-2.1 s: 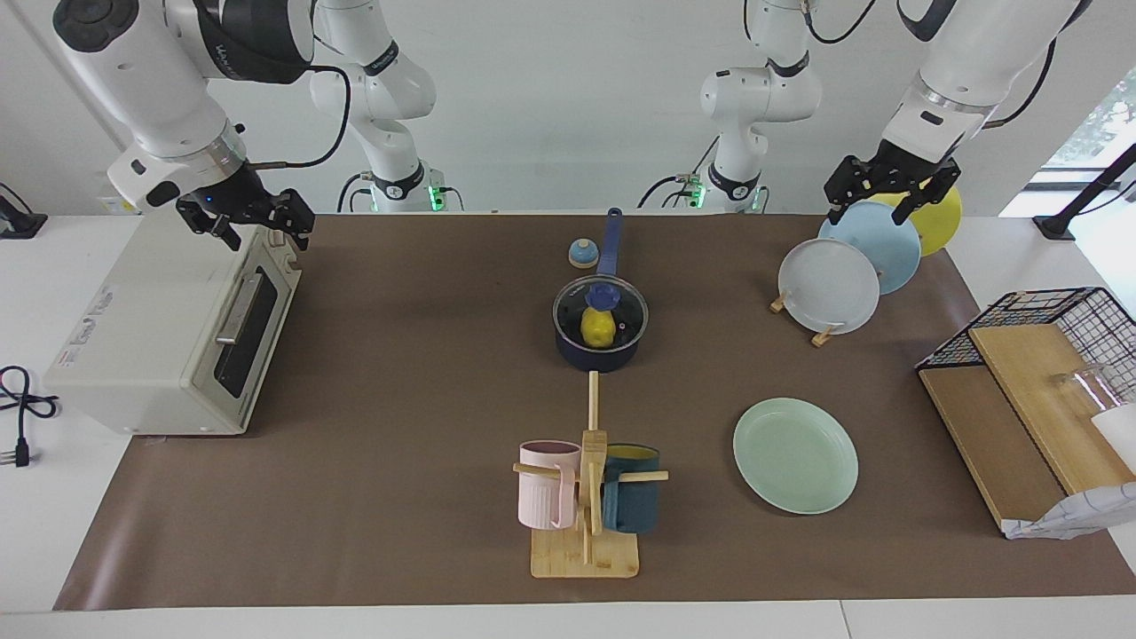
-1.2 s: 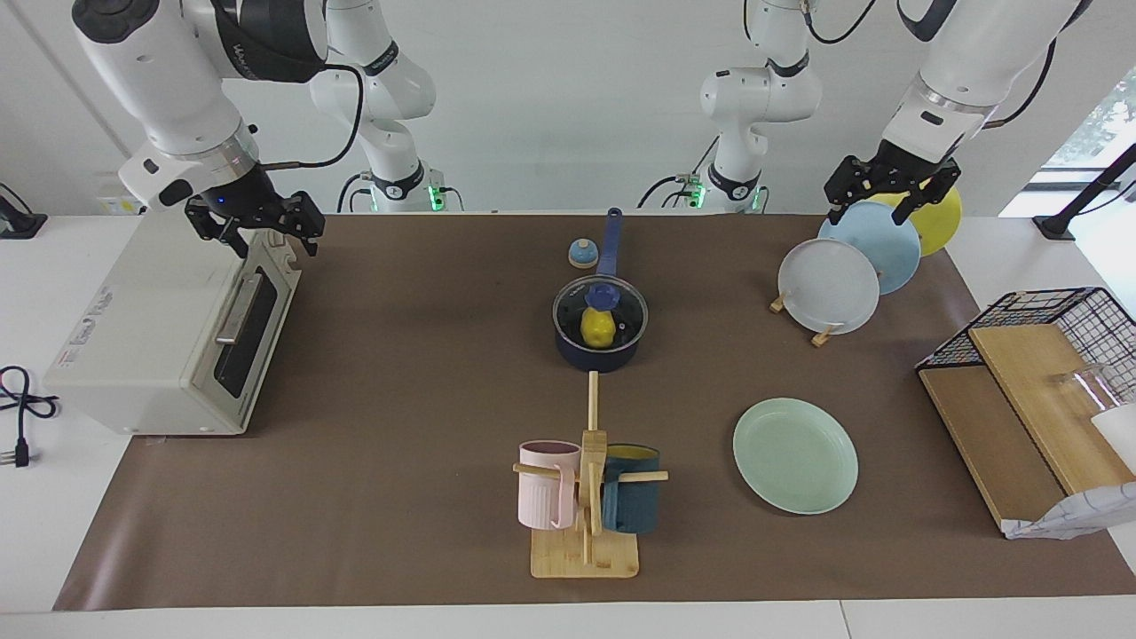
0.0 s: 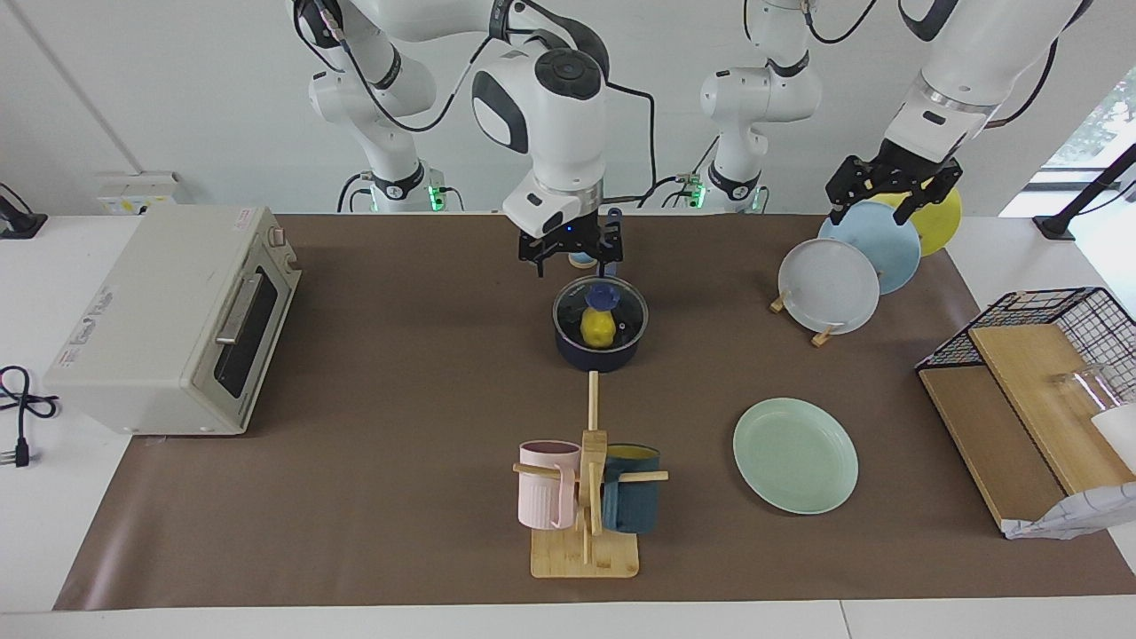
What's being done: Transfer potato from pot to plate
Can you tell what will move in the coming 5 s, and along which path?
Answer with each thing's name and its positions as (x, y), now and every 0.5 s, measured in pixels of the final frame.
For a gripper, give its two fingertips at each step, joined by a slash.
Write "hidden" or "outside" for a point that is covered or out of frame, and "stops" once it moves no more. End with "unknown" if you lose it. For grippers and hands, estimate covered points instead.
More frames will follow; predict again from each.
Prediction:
glass lid with blue knob: (600, 312) (600, 312) (600, 312) (600, 312) (600, 312) (602, 312) (600, 314) (558, 333) (483, 364) (414, 393) (366, 418)
robot's left gripper: (839, 220)/(898, 220) (841, 222)/(900, 221) (839, 222)/(899, 221) (839, 223)/(899, 222) (839, 222)/(899, 222) (836, 222)/(896, 222) (826, 221)/(887, 222) (793, 228)/(853, 229) (679, 266)/(734, 266) (601, 306)/(649, 305) (588, 322)/(635, 319)
robot's right gripper: (543, 273)/(598, 274) (584, 283)/(635, 284) (583, 296)/(632, 294) (581, 301)/(628, 297) (584, 304)/(620, 301) (586, 305)/(618, 301) (585, 303)/(619, 299) (542, 322)/(578, 314) (458, 355)/(496, 344) (383, 394)/(421, 377) (342, 416)/(377, 398)

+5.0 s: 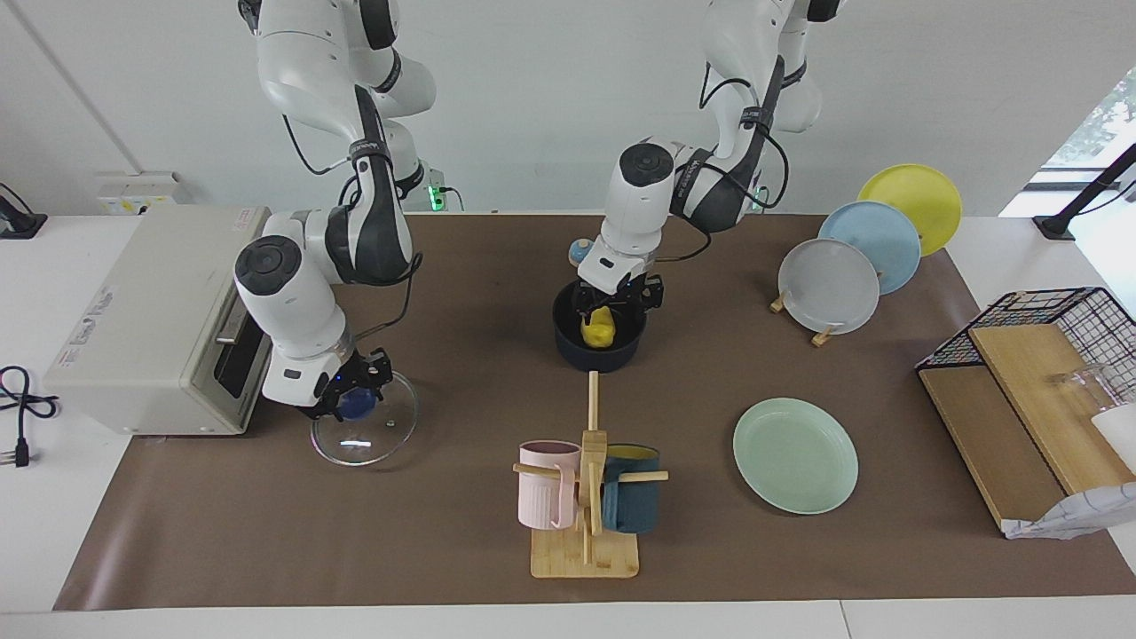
yellow potato: (598, 325) (598, 325) (598, 325) (598, 325) (597, 327) (599, 326) (631, 312) (707, 345) (783, 378) (804, 442) (808, 464)
robot's left gripper: (588, 323)/(635, 320) (579, 328)/(624, 323) (574, 327)/(620, 323) (571, 323)/(616, 319) (579, 325)/(608, 323) (580, 325)/(610, 322) (609, 304)/(640, 299) (682, 314)/(715, 309) (766, 370)/(800, 366) (789, 444)/(823, 442) (791, 456)/(825, 456)
robot's right gripper: (342, 417)/(377, 398) (346, 423)/(380, 405) (337, 427)/(381, 405) (328, 397)/(381, 373) (292, 330)/(352, 311) (264, 265)/(326, 259) (261, 250)/(324, 246) (253, 226)/(317, 223) (247, 225)/(311, 222) (242, 225)/(306, 223) (229, 226)/(293, 226)

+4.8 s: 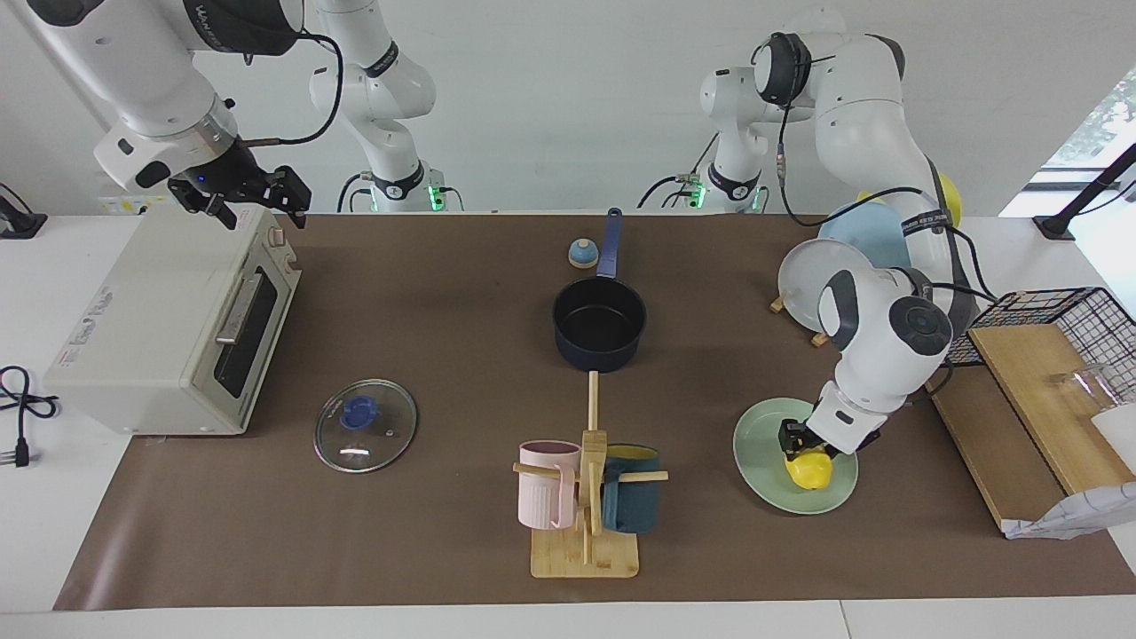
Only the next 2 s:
robot's left gripper: (792, 456)/(826, 455) (784, 453)/(831, 453) (808, 417)/(864, 418) (858, 318)/(921, 318) (858, 247)/(920, 247)

